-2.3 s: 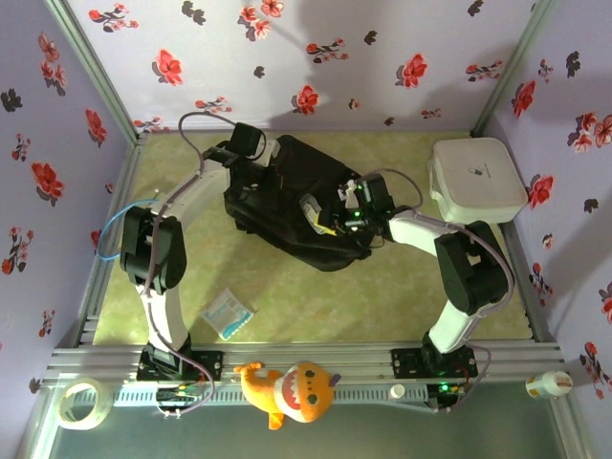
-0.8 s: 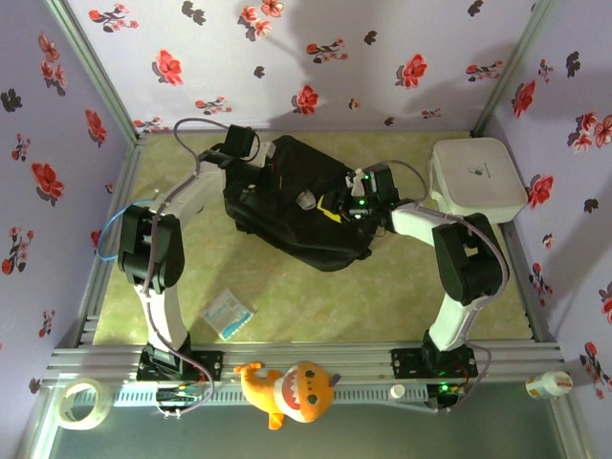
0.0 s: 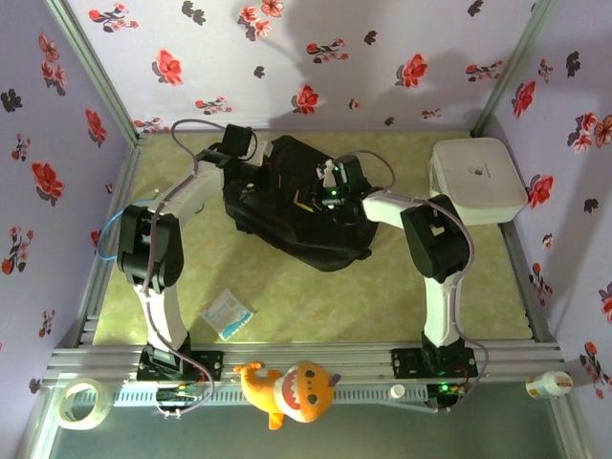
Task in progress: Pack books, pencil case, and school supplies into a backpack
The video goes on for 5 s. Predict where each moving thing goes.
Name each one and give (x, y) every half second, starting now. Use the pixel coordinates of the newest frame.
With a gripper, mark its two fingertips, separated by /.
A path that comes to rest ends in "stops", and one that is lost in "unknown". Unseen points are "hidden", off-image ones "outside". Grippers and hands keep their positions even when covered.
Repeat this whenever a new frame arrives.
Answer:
left gripper: (279, 179)/(278, 184) (280, 179)/(279, 184) (281, 178)/(280, 183) (273, 176)/(273, 181) (240, 187)/(242, 193) (214, 203)/(217, 208) stops
right gripper: (295, 199)/(297, 193) (307, 195)/(309, 190) (300, 198)/(301, 192) (301, 206)/(302, 199) (286, 218)/(289, 212) (266, 222)/(270, 218) (269, 217)/(273, 213) (274, 210)/(278, 207) (275, 209)/(279, 206) (281, 206)/(285, 203) (282, 205)/(285, 202)

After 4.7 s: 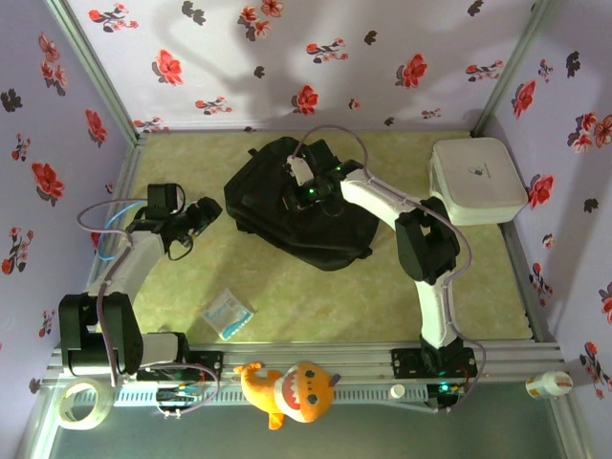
black backpack: (301, 204) (301, 204) (301, 204) (301, 204) (304, 203) (306, 202) (306, 202) (314, 192) stops
left gripper: (215, 203)/(218, 208) (218, 203)/(220, 208) (232, 203)/(235, 209) (263, 204)/(266, 209) (278, 206)/(281, 212) (279, 209)/(282, 215) (277, 209)/(280, 215) (285, 185)/(287, 191) (230, 169)/(246, 175) (169, 212)/(208, 204) (141, 237)/(193, 226)
right gripper: (284, 205)/(288, 202) (280, 205)/(284, 202) (279, 204)/(283, 202) (282, 204)/(286, 201) (285, 202)/(289, 199) (310, 190)/(314, 189) (317, 178)/(322, 178) (337, 166)/(341, 167) (374, 161)/(424, 172) (404, 193)/(461, 210) (416, 215)/(469, 230)

